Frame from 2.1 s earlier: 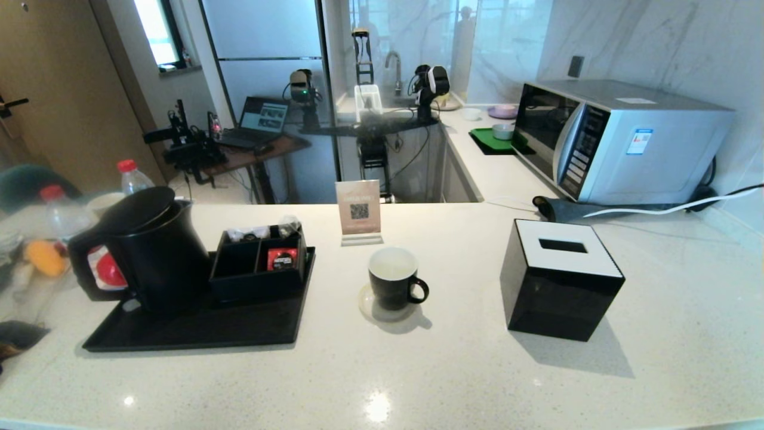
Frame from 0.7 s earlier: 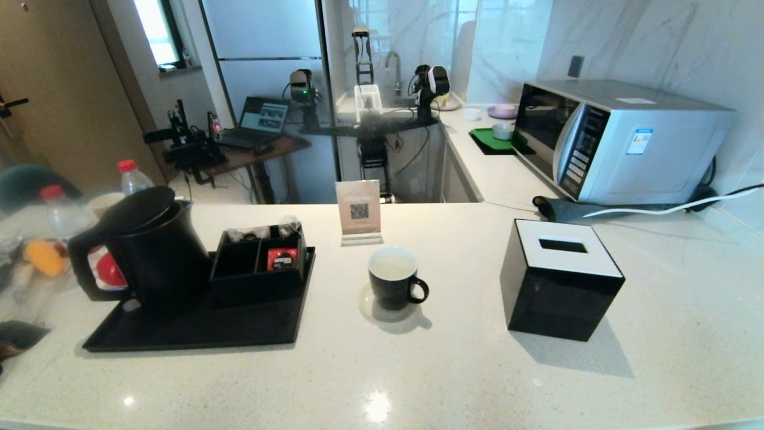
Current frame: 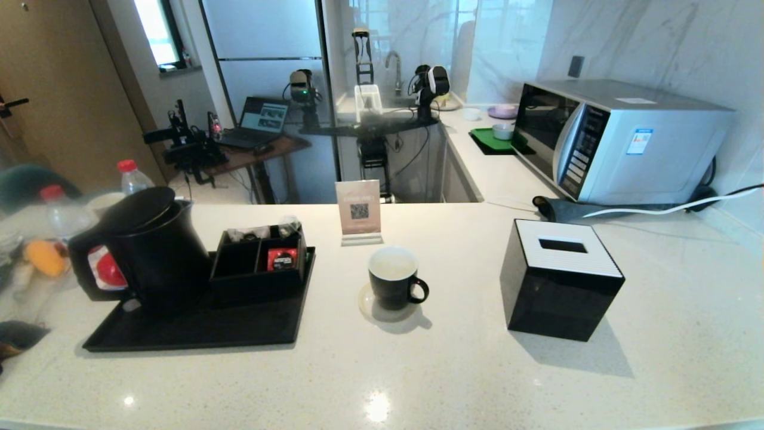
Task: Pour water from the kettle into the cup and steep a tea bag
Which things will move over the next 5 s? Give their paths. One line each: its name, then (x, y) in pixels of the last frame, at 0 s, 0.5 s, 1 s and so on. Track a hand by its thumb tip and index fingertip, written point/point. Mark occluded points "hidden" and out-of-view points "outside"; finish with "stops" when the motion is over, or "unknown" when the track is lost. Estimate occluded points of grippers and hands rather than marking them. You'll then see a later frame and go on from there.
robot's left gripper: outside outside (15, 108) (77, 102) (101, 136) (133, 165) (158, 184) (162, 197) (163, 200) (141, 172) (79, 157)

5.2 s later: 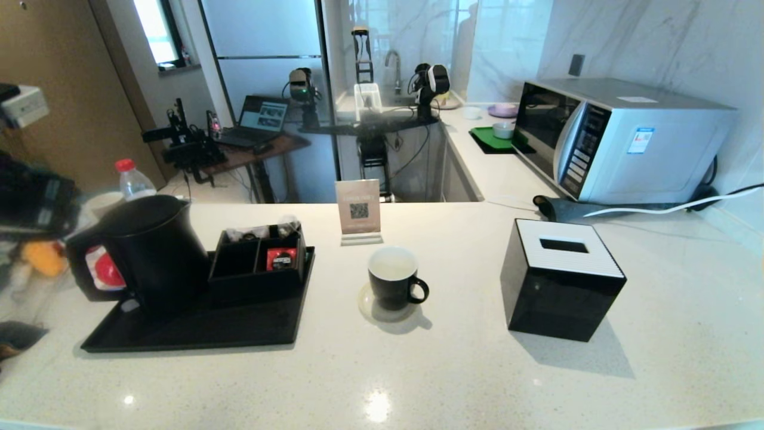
robot's left gripper: (62, 203) (67, 311) (48, 305) (23, 318) (24, 321) (49, 315) (56, 298) (59, 293) (62, 284) (63, 278) (68, 271)

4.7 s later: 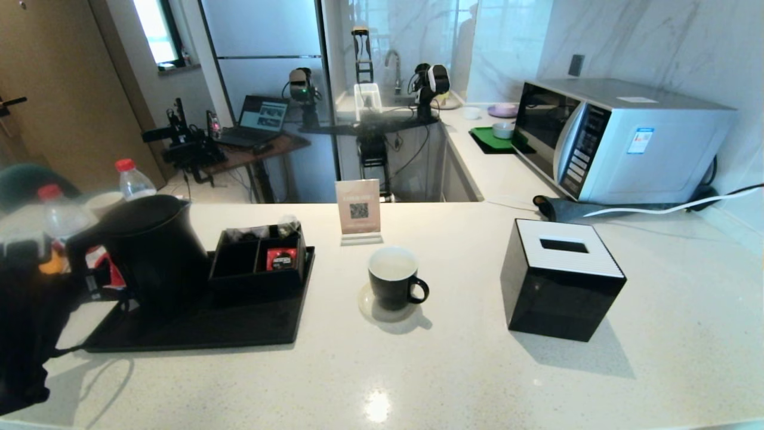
black electric kettle: (148, 253) (148, 253) (153, 251) (160, 249) (160, 248) (153, 251) (152, 251) (146, 250) (134, 248) (124, 244) (122, 228)
hand on the right: outside outside outside outside outside outside (20, 160)/(26, 168) (118, 124)/(125, 133) (215, 122)/(223, 123) stops
robot's left gripper: (67, 275) (70, 267) (73, 255) (83, 252) (86, 251) (86, 252) (85, 252) (75, 247) (53, 239) (36, 235) (26, 213)

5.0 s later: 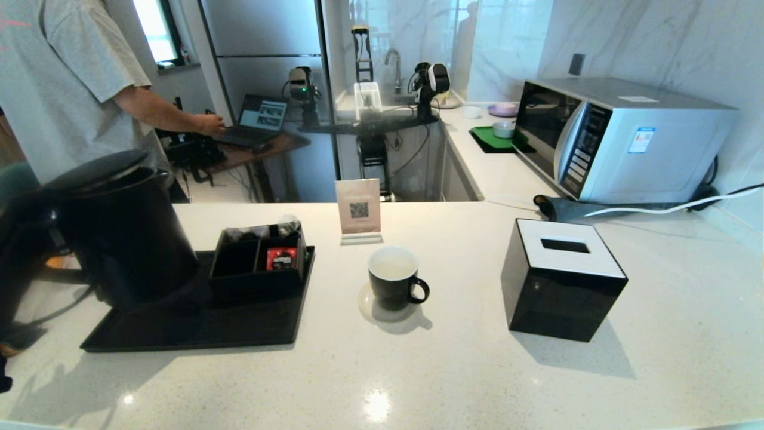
black electric kettle: (122, 228) (144, 219) (167, 210) (199, 206) (240, 215) (266, 216) (279, 226) (289, 236) (299, 246) (309, 251) (318, 253)
hand on the right: (217, 119)/(226, 127) (213, 109)/(220, 116) (211, 97)/(218, 104) (224, 77)/(235, 82) (243, 73)/(257, 82) (253, 72)/(265, 81) (259, 69)/(272, 76) (262, 73)/(277, 78) stops
robot's left gripper: (26, 213) (45, 195) (67, 183) (105, 170) (158, 172) (184, 170) (202, 185) (215, 195) (233, 201) (248, 203) (261, 206)

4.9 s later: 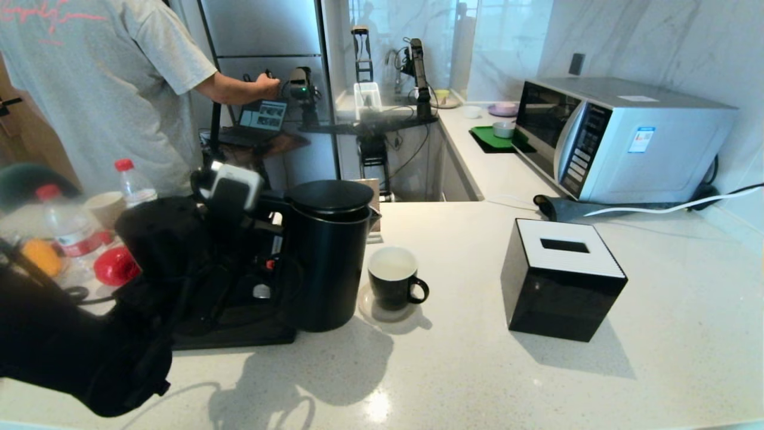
black electric kettle: (318, 253) (318, 255) (321, 259) (319, 259) (317, 266) (321, 274) (328, 274) (329, 267) (325, 265) (322, 270) (321, 270)
hand on the right: (266, 75)/(281, 81) (256, 70)/(272, 75) (256, 77)/(270, 89) (256, 78)/(270, 90) (255, 83)/(269, 85) (257, 87)/(272, 85) (260, 89)/(276, 86) (262, 89)/(279, 88) (264, 92)/(280, 91) (270, 93)/(284, 90) (272, 94)/(287, 91)
robot's left gripper: (260, 205) (262, 209) (265, 211) (263, 211) (262, 216) (270, 227) (279, 220) (278, 214) stops

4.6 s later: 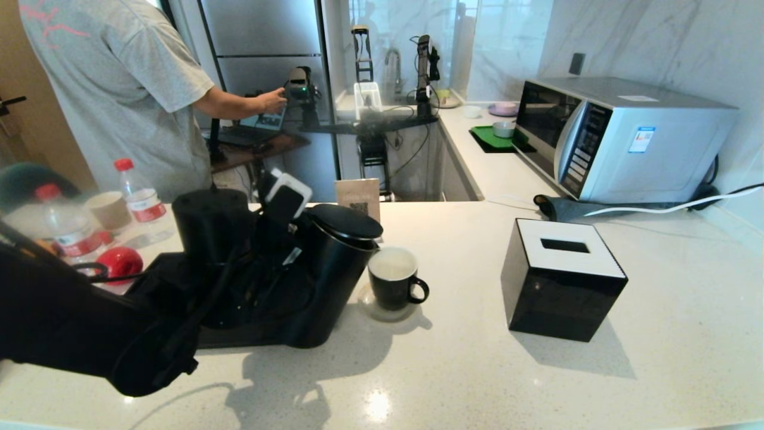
yellow sponge: (442, 97) (442, 96) (442, 96) (437, 92) (424, 86) (404, 78) (392, 74) (387, 74) (384, 76) stops
hand on the right: (271, 93)/(285, 90) (273, 94)/(288, 91) (274, 95)/(290, 93) (264, 88)/(278, 89) (251, 81)/(265, 85) (238, 75)/(252, 83) (230, 73)/(245, 82) (228, 73)/(242, 80) (230, 73)/(244, 80) stops
robot's left gripper: (275, 214) (280, 210) (281, 208) (286, 208) (290, 211) stops

